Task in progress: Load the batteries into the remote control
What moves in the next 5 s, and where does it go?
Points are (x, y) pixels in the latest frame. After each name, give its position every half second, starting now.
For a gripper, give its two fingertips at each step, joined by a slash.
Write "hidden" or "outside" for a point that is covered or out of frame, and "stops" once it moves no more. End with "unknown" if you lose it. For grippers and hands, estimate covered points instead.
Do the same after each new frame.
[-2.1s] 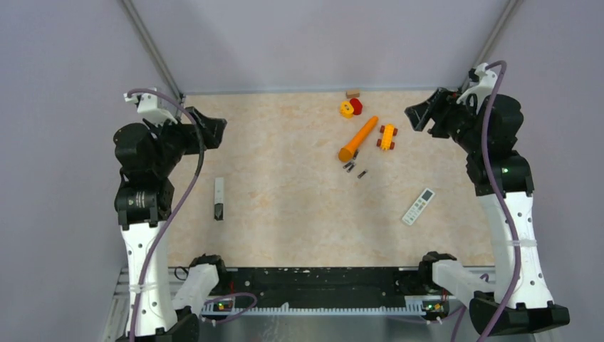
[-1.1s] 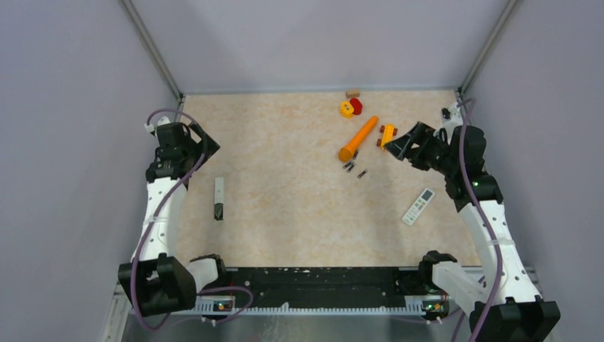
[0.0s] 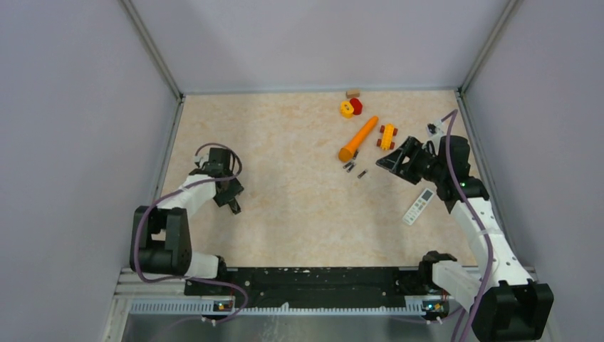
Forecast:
slim white remote control: (228, 195) (257, 183) (286, 172) (304, 165) (306, 165) (313, 165) (327, 165) (330, 169) (324, 170) (318, 164) (311, 156)
long white battery cover: hidden hidden hidden (305, 164) (307, 164) (314, 164) (329, 164) (333, 168) (328, 169) (323, 163) (316, 156)
robot's left gripper: (226, 201)/(237, 193) (243, 196)/(249, 193) (293, 171)/(297, 171) (305, 174)/(306, 173) (307, 177)/(307, 176) (293, 163)/(305, 166) (293, 154)/(308, 175) (310, 152)/(317, 183) (315, 164)/(317, 181) (314, 163)/(316, 174) (302, 151)/(307, 158)
robot's right gripper: (378, 161)/(390, 168) (375, 165)/(387, 171) (330, 170)/(342, 173) (307, 161)/(310, 162) (308, 148)/(308, 150) (325, 146)/(327, 152) (340, 154)/(343, 162) (341, 159)/(344, 167) (334, 162)/(336, 171) (330, 155)/(337, 173) (338, 153)/(354, 162)

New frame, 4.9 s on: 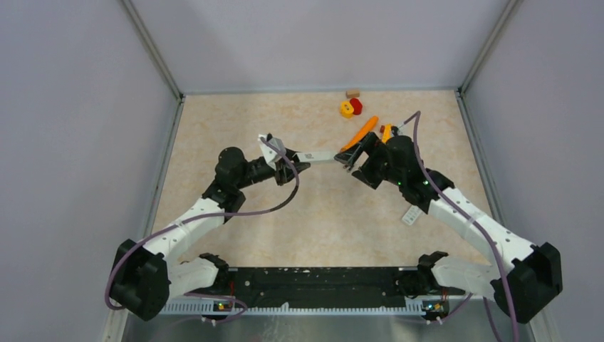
slim white remote control: (312, 157) (306, 152) (299, 149) (296, 152) (293, 151) (293, 144) (295, 148) (295, 148) (295, 146) (289, 138) (281, 131)
long white battery cover: (317, 157) (311, 152) (305, 149) (302, 152) (299, 151) (298, 144) (300, 149) (301, 148) (300, 147) (294, 138) (285, 130)
robot's left gripper: (306, 155)/(310, 163) (294, 144)/(298, 150) (291, 144)/(292, 152) (288, 148)/(289, 158) (284, 145)/(285, 156) (284, 134)/(285, 145) (284, 141)/(284, 152) (284, 138)/(284, 149) (280, 137)/(280, 146) (268, 125)/(269, 133) (266, 124)/(268, 132)
robot's right gripper: (337, 156)/(353, 172) (329, 138)/(343, 140) (324, 145)/(328, 153) (323, 147)/(325, 156) (324, 143)/(323, 150) (320, 142)/(311, 150) (316, 143)/(309, 148) (315, 143)/(311, 146) (315, 143)/(311, 146) (323, 141)/(319, 146) (325, 141)/(319, 151)

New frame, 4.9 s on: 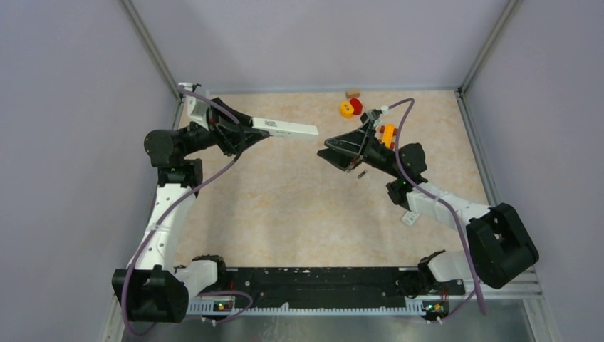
slim white remote control: (280, 128) (282, 140) (283, 144) (285, 147) (286, 150) (285, 147) (285, 147) (284, 147) (281, 149) stops
long white battery cover: (285, 128) (286, 140) (288, 144) (289, 147) (290, 150) (290, 147) (290, 147) (289, 147) (304, 141) (318, 160) (323, 190)
robot's left gripper: (266, 122)/(268, 131) (267, 134)/(268, 144) (271, 139)/(271, 149) (271, 141)/(272, 151) (272, 143)/(273, 153) (272, 138)/(273, 148) (272, 139)/(273, 149) (272, 141)/(274, 151) stops
robot's right gripper: (325, 141)/(318, 150) (320, 135)/(319, 142) (315, 143)/(316, 148) (314, 146)/(315, 148) (314, 148)/(315, 152) (313, 149)/(316, 156) (314, 151)/(315, 154) (316, 153)/(316, 153) (327, 141)/(328, 142) (340, 159)/(340, 159) (336, 186)/(343, 192)

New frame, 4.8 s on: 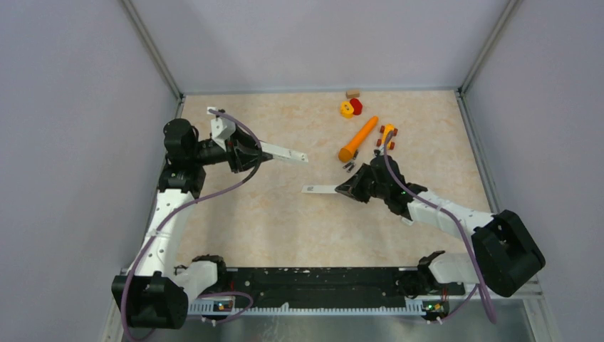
slim white remote control: (280, 152) (283, 158) (286, 164) (290, 170) (292, 174) (294, 168) (307, 124) (305, 124) (298, 128) (293, 133) (284, 143)
robot's left gripper: (270, 146)/(272, 154) (271, 145)/(273, 154) (279, 158)/(279, 167) (282, 162)/(281, 172) (281, 168)/(279, 179) (281, 153)/(280, 184) (259, 121)/(275, 132) (299, 129)/(304, 129) (301, 127)/(305, 124) (300, 127)/(302, 124) (272, 138)/(276, 136)
robot's right gripper: (337, 188)/(337, 189) (329, 175)/(343, 179) (311, 174)/(318, 160) (301, 191)/(305, 165) (300, 191)/(301, 173) (297, 183)/(299, 173) (312, 139)/(319, 132) (303, 147)/(311, 141) (302, 147)/(309, 141) (297, 149)/(307, 142) (315, 153)/(327, 149)

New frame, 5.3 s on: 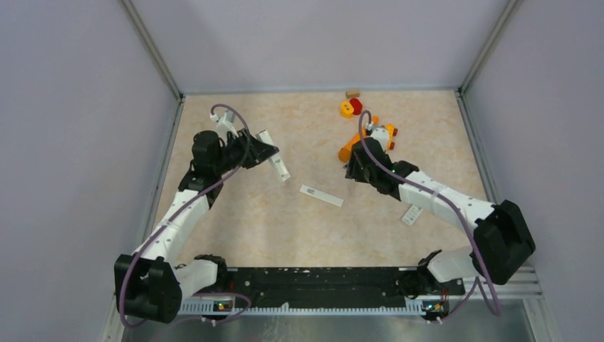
slim white remote control: (275, 155) (281, 162) (284, 165) (284, 165) (284, 165) (284, 165) (284, 165) (284, 165) (288, 161) (293, 156) (294, 148)
small black battery: hidden hidden (361, 174) (361, 174) (366, 180) (366, 180) (366, 180) (366, 180) (348, 166) (328, 150) (306, 163)
robot's left gripper: (274, 150)/(278, 148) (284, 155)/(286, 155) (287, 157)/(288, 159) (287, 157)/(288, 159) (287, 157)/(288, 159) (287, 157)/(288, 159) (287, 157)/(288, 159) (287, 158)/(288, 159) (296, 156)/(297, 158) (295, 150)/(297, 150) (296, 140)/(297, 139)
robot's right gripper: (349, 169)/(363, 171) (363, 173)/(373, 177) (359, 164)/(367, 167) (360, 168)/(363, 169) (360, 169)/(365, 171) (367, 176)/(378, 181) (368, 179)/(372, 181) (368, 176)/(370, 176) (348, 160)/(349, 160) (325, 140)/(326, 139) (304, 162)/(305, 161)

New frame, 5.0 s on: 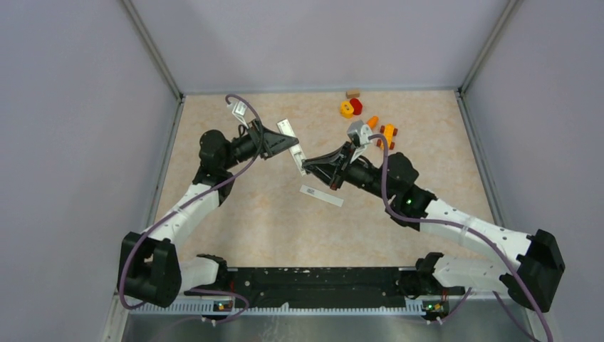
slim white remote control: (293, 147) (292, 146) (292, 145) (292, 145) (291, 145) (289, 141) stops
robot's left gripper: (296, 140)/(297, 139) (295, 138)/(296, 137) (295, 138)/(296, 137) (295, 138)/(296, 137) (294, 137)/(295, 136) (294, 135)/(295, 134) (289, 128)/(290, 127) stops
robot's right gripper: (304, 162)/(304, 161) (299, 161)/(300, 160) (297, 155)/(298, 154) (293, 157)/(296, 155) (290, 159)/(298, 152) (293, 145)/(317, 138) (290, 150)/(307, 158) (294, 139)/(301, 153) (288, 143)/(296, 156) (287, 143)/(294, 155) (289, 143)/(292, 150)

